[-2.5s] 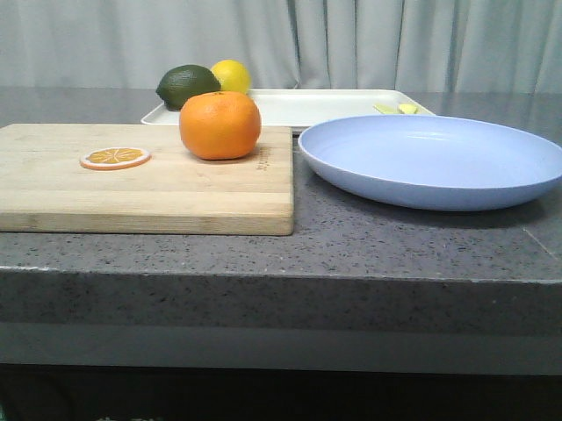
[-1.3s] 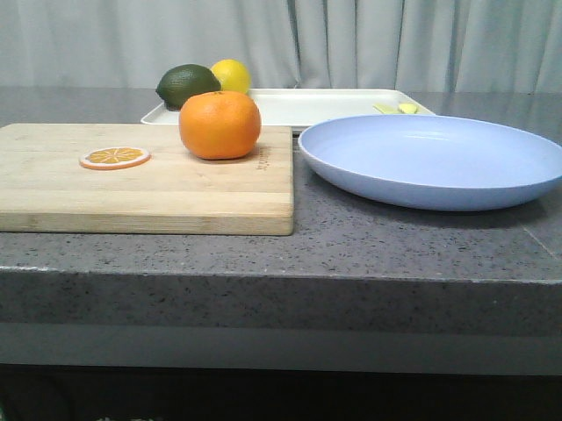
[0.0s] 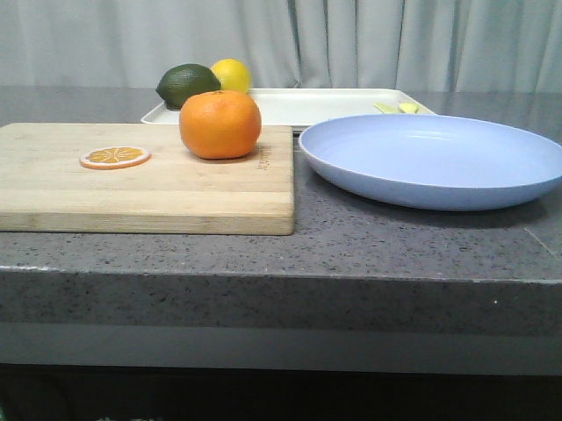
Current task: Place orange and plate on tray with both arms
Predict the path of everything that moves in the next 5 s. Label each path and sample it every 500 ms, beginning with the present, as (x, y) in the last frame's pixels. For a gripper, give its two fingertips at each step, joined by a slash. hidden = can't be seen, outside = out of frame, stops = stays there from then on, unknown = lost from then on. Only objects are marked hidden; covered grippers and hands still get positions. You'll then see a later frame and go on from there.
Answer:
whole orange: (220, 125) (220, 125) (220, 125) (220, 125) (220, 125) (220, 125) (278, 126) (353, 128) (415, 130) (415, 134) (414, 135)
left gripper: outside outside outside (46, 6)/(143, 20) (142, 67)/(225, 85) (180, 124)/(260, 150) (241, 131)/(321, 159) (316, 132)/(397, 161) (379, 123)/(462, 151) (380, 71)/(475, 88) outside

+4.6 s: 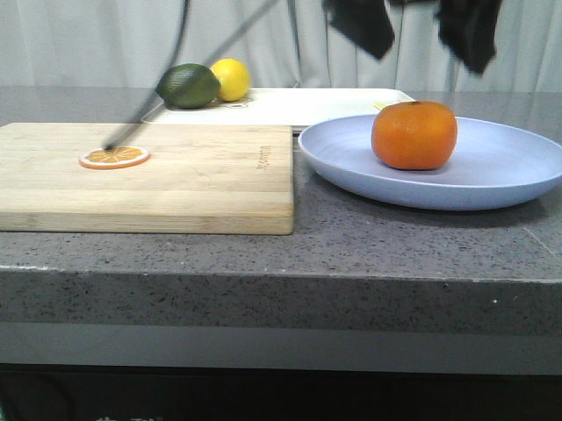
whole orange: (414, 135) (414, 135) (414, 135) (414, 135) (414, 135) (414, 135) (413, 135) (403, 131) (392, 127) (367, 88) (327, 56)
light blue plate: (433, 161) (433, 161) (433, 161) (433, 161) (433, 161) (433, 161) (432, 161) (424, 154) (416, 147) (392, 109) (342, 73)
right gripper: outside outside outside outside outside outside (512, 155)/(555, 181) (519, 149)/(551, 171) (526, 142)/(548, 162) (508, 116)/(524, 125) (444, 88)/(455, 96)

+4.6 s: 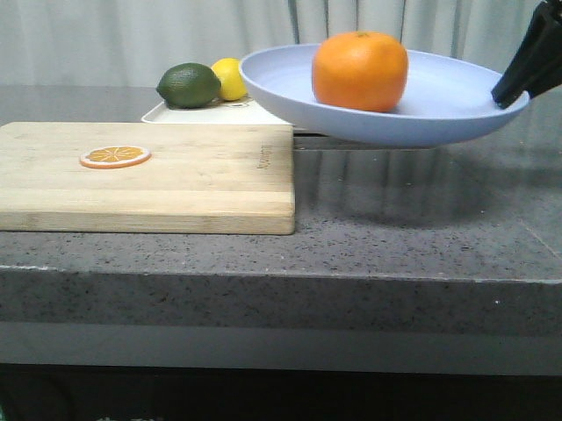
whole orange: (360, 73) (320, 52) (313, 74) (307, 82) (302, 89) (299, 95) stops
light blue plate: (384, 95) (333, 69) (320, 80) (315, 86) (311, 94) (310, 101) stops
right gripper: (500, 106)/(515, 112) (432, 84)/(442, 93) (396, 89)/(405, 96) (388, 97)/(396, 105) (379, 100)/(392, 112) (371, 96)/(396, 114) outside outside outside outside outside

